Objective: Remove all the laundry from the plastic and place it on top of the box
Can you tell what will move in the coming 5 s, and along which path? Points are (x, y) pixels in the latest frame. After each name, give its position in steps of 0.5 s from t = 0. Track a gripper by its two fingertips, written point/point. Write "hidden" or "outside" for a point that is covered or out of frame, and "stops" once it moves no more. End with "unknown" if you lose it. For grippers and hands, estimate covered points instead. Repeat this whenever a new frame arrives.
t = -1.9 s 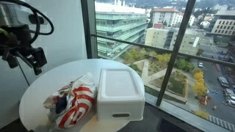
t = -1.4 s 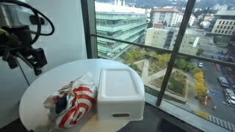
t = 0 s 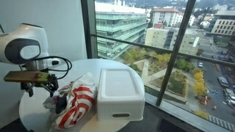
white and red plastic bag: (72, 103) (72, 103) (72, 103) (73, 103) (71, 102) (68, 100) (63, 95) (55, 89) (52, 84) (50, 80) (50, 80)
dark navy garment: (61, 105) (61, 105) (62, 105) (62, 104) (58, 102) (52, 99) (44, 94) (36, 88) (36, 86) stops
magenta cloth: (56, 99) (56, 99) (56, 99) (56, 99) hidden hidden hidden hidden hidden (41, 79) (42, 80)
gripper: (51, 96)/(32, 95) (52, 101)/(33, 101) (61, 103)/(43, 105) (60, 103)/(50, 105) (55, 102)/(54, 102) (48, 93)/(47, 93) (43, 83)/(43, 83) (40, 72)/(40, 72) (40, 59)/(39, 59) (48, 60)/(48, 60) (49, 58)/(48, 59)

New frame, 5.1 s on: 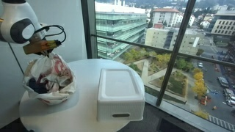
white and red plastic bag: (50, 80) (53, 73) (51, 75) (49, 77) (49, 78) (48, 78) stops
dark navy garment: (37, 86) (45, 82) (43, 82) (38, 84) (38, 84) (37, 84) (37, 84) (37, 84) (37, 84) (40, 82) (42, 80)
peach cloth: (53, 85) (56, 80) (56, 78) (56, 78) (55, 78) (54, 78) (54, 78) (54, 78) (55, 78) (56, 76) (56, 74)
beige cloth: (62, 80) (64, 77) (65, 76) (65, 75) (65, 75) (64, 75) (64, 75) (64, 75) (65, 74) (64, 73) (64, 72)
magenta cloth: (42, 80) (47, 73) (46, 75) (43, 78) (41, 78) (40, 79) (39, 80) (39, 80) (39, 79) (38, 78) (38, 77)
gripper: (48, 57)/(48, 57) (47, 44)/(46, 44) (48, 53)/(48, 53) (46, 63)/(46, 63) (40, 60)/(31, 61) (50, 57)/(34, 59) (57, 71)/(41, 75) (58, 76)/(44, 81) (61, 79)/(49, 85) (60, 83)/(51, 88) (57, 83)/(54, 84)

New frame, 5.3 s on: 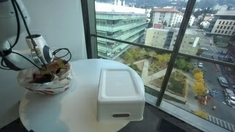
white and red plastic bag: (46, 78) (47, 78) (49, 78) (49, 79) (44, 69) (46, 73) (52, 80) (51, 74) (52, 72) (59, 81) (63, 85)
dark navy garment: (43, 80) (43, 76) (43, 72) (42, 69) (38, 56) (39, 61) (44, 68) (44, 54) (48, 48) (56, 58) (58, 55)
peach cloth: (57, 73) (52, 69) (47, 66) (42, 64) (38, 52) (41, 56) (47, 62) (44, 44) (46, 36) (52, 46) (52, 40)
beige cloth: (64, 72) (62, 69) (60, 67) (57, 65) (54, 54) (56, 56) (60, 61) (58, 46) (63, 39) (68, 49) (70, 44)
gripper: (56, 78)/(55, 78) (56, 64)/(55, 65) (55, 54)/(53, 54) (50, 67)/(48, 67) (38, 49)/(36, 49) (47, 50)/(44, 50) (50, 60)/(48, 61) (46, 39)/(44, 40) (46, 22)/(44, 23) (56, 45)/(55, 46) (56, 32)/(55, 34)

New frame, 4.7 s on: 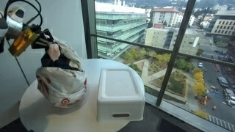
white and red plastic bag: (62, 86) (64, 85) (65, 83) stops
dark navy garment: (58, 63) (58, 48) (57, 32) (74, 47) (94, 68) (107, 89) (103, 97) (102, 101) (101, 106) (101, 108) (101, 108)
peach cloth: (54, 52) (50, 29) (47, 7) (67, 16) (89, 36) (106, 63) (112, 70) (113, 73) (113, 76) stops
beige cloth: (69, 54) (72, 36) (74, 18) (91, 27) (111, 44) (125, 70) (127, 82) (128, 84) (128, 86) stops
gripper: (57, 44)/(55, 46) (51, 16)/(49, 18) outside outside (99, 26)/(98, 28) (109, 56)/(108, 57) (107, 43)/(102, 49) (88, 28)/(80, 37) (69, 29)/(60, 37) (65, 42)/(54, 48) (72, 51)/(61, 58)

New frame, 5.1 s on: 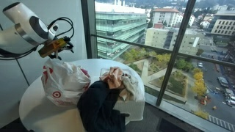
white and red plastic bag: (66, 83) (64, 85) (58, 88) (52, 91) (56, 90) (59, 89) (61, 89) (61, 89) (59, 88) (57, 87) (55, 86)
magenta cloth: (83, 73) (80, 74) (75, 74) (70, 74) (72, 74) (74, 75) (76, 75) (75, 76) (71, 75) (67, 73) (65, 70)
gripper: (72, 52)/(61, 59) (68, 60)/(56, 67) (53, 75)/(37, 81) (46, 83)/(28, 89) (59, 75)/(45, 81) (67, 77)/(55, 85) (69, 82)/(60, 90) (68, 87)/(63, 92) (60, 87)/(58, 88) (57, 80)/(56, 81) (61, 69)/(60, 70)

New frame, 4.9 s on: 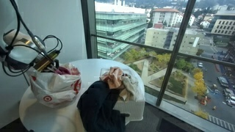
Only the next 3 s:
magenta cloth: (64, 72) (67, 65) (72, 50) (85, 40) (103, 53) (105, 68) (101, 73)
gripper: (59, 72)/(58, 73) (64, 61)/(63, 62) (66, 40)/(66, 42) (81, 23)/(80, 25) (103, 43)/(102, 44) (107, 57)/(103, 59) (101, 61)/(90, 63)

